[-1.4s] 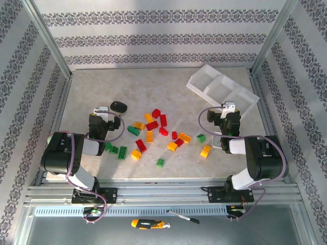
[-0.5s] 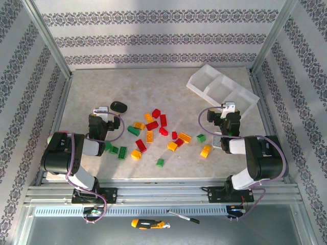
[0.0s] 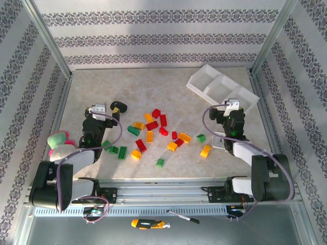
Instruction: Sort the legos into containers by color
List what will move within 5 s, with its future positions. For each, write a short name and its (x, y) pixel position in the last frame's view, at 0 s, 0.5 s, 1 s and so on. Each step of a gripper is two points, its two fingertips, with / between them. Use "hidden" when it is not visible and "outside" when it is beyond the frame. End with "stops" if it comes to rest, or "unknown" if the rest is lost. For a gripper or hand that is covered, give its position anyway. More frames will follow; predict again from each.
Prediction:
white three-compartment tray: (222, 93) (222, 93) (222, 93) (221, 93) (216, 92) (189, 91) (161, 90) stops
robot's left gripper: (96, 107)/(115, 109) (128, 102)/(145, 111) (152, 111)/(166, 122) (153, 111)/(167, 122) (151, 109)/(166, 120) (139, 114)/(155, 123) (133, 115)/(150, 123) (133, 117)/(150, 125) (130, 118)/(148, 123) (98, 133)/(116, 126) (100, 148)/(112, 139)
robot's right gripper: (215, 106)/(233, 107) (218, 89)/(236, 93) (222, 92)/(235, 99) (225, 97)/(229, 99) (221, 96)/(224, 98) (189, 92)/(192, 92) (171, 91)/(175, 91) (171, 89)/(183, 90) (185, 99)/(203, 99) (162, 119)/(177, 111) (148, 122)/(162, 112)

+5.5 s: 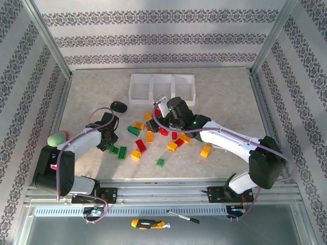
small green lego brick: (108, 146) hidden hidden (138, 94) hidden (138, 94) stops
long yellow lego brick: (205, 151) (205, 151) (205, 151) (205, 151) (205, 151) (205, 151) (205, 151) (200, 127) (183, 89) stops
robot's left gripper: (105, 145)/(110, 141) (116, 105)/(122, 101) (133, 85)/(139, 83) (130, 87)/(147, 84) (145, 104)/(161, 112) (170, 127)/(176, 143) (173, 126)/(177, 144) (166, 125)/(174, 142) (160, 120)/(172, 134) (158, 117)/(171, 130) (157, 118)/(170, 131)
robot's right gripper: (148, 121)/(163, 111) (153, 115)/(168, 106) (155, 115)/(171, 107) (167, 110)/(185, 106) (191, 127)/(209, 130) (201, 145)/(214, 151) (204, 145)/(209, 148) (199, 121)/(203, 123) (181, 85)/(186, 86) (179, 85)/(184, 86) (179, 87)/(186, 88)

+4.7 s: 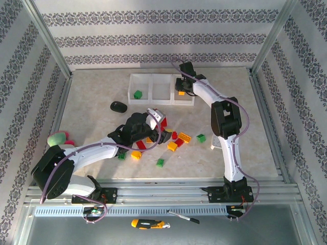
long red lego brick: (163, 120) (163, 120) (163, 120) (164, 120) (165, 121) (164, 107) (161, 92) (160, 89) stops
robot's left gripper: (158, 118)/(171, 130) (157, 117)/(170, 130) (151, 119)/(165, 131) (140, 122)/(155, 134) (137, 121)/(153, 133) (138, 123)/(153, 134) (138, 124)/(153, 135) (137, 124)/(153, 135) stops
robot's right gripper: (180, 86)/(184, 87) (179, 86)/(187, 87) (174, 94)/(187, 94) (160, 113)/(172, 112) (162, 117)/(168, 116) (162, 105)/(167, 105) (157, 81)/(162, 81) (158, 83)/(166, 82) (161, 90)/(175, 87) (178, 126)/(192, 121) (181, 137)/(193, 133)

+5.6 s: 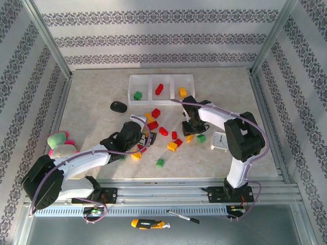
long yellow lego brick: (191, 136) (192, 131) hidden (185, 95) (185, 97) (185, 97) (185, 97) hidden hidden hidden hidden
small green lego brick: (201, 138) (201, 138) (201, 138) (201, 138) (201, 138) (201, 138) (201, 137) hidden hidden hidden (143, 98)
robot's left gripper: (136, 126)/(153, 132) (136, 126)/(153, 132) (136, 126)/(153, 132) (136, 126)/(153, 132) (144, 128)/(158, 139) (158, 132)/(167, 147) (159, 130)/(168, 145) (148, 127)/(161, 140) (133, 130)/(149, 138) (128, 133)/(146, 138) (119, 130)/(137, 127)
robot's right gripper: (188, 134)/(194, 133) (190, 128)/(192, 128) (181, 90)/(183, 89) (180, 83)/(188, 83) (186, 98)/(201, 96) (195, 136)/(208, 133) (198, 139)/(203, 138) (180, 121)/(184, 119) (145, 87)/(149, 85) (139, 86)/(146, 84) (144, 84)/(158, 80)

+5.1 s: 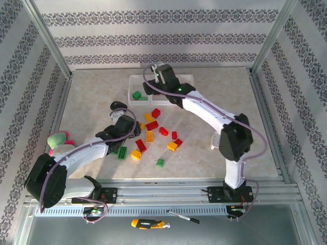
robot's left gripper: (117, 130)/(135, 126) (125, 132)/(136, 124) (129, 135)/(135, 130) (128, 133)/(131, 131) (137, 100)/(140, 99) (140, 83)/(143, 83) (135, 87)/(149, 85) (138, 90)/(152, 93) (154, 105)/(164, 112) (153, 109)/(159, 113) (154, 108)/(158, 111)
robot's right gripper: (148, 84)/(162, 80) (159, 102)/(174, 97) (160, 101)/(175, 97) (161, 107)/(175, 102) (160, 113)/(175, 106) (162, 113)/(177, 106) (167, 110)/(183, 104) (173, 115)/(189, 112) (176, 118)/(192, 115) stops

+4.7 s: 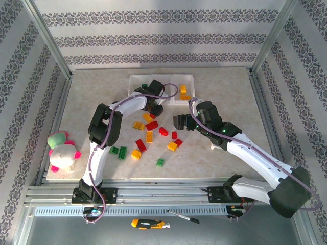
small red lego brick: (154, 114) (155, 104) hidden (165, 96) stops
small yellow lego brick: (172, 146) (172, 146) (172, 146) (172, 146) (172, 146) (172, 146) (172, 146) (173, 146) hidden hidden (184, 93)
robot's left gripper: (154, 110)/(158, 113) (154, 100)/(158, 102) (163, 81)/(167, 83) (158, 82)/(171, 88) (146, 80)/(163, 88) (125, 95)/(144, 102) (121, 98)/(140, 105) (124, 102)/(142, 110) (138, 104)/(153, 115) (144, 113)/(158, 125) (142, 114)/(157, 125)
robot's right gripper: (176, 118)/(193, 115) (176, 117)/(192, 114) (176, 117)/(193, 114) (178, 118)/(195, 115) (168, 134)/(182, 128) (165, 146)/(173, 139) (166, 148)/(173, 142) (168, 146)/(173, 143) (175, 111)/(181, 110) (175, 86)/(180, 85) (178, 86)/(186, 86)

